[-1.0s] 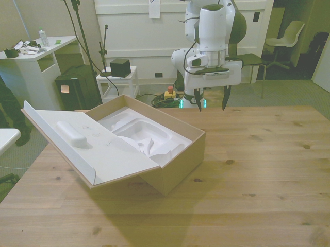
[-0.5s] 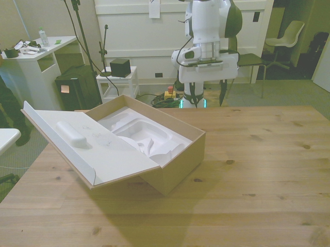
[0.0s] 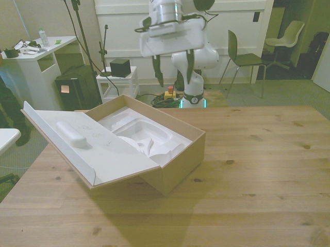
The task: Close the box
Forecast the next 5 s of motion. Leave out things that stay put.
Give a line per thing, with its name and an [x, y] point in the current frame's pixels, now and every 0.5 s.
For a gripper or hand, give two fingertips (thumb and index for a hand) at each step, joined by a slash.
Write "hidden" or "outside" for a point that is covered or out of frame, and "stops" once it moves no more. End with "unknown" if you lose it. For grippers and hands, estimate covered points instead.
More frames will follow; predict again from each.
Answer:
cardboard box with hinged lid: [122, 144] [122, 144] [122, 144] [122, 144] [122, 144] [122, 144] [122, 144] [123, 143] [129, 137] [137, 130] [136, 131]
human hand: outside outside outside outside outside outside outside outside [1, 61]/[5, 62] [3, 60]/[6, 62] [11, 58]/[14, 61]
gripper: [163, 85]/[187, 83] [96, 82]/[114, 80] [45, 78]/[56, 78] [18, 83]/[26, 85] [2, 83]/[9, 85] outside [12, 98]/[12, 101] [16, 111]/[14, 117] [33, 95]/[37, 97] [59, 83]/[78, 86] [82, 99]/[107, 106]

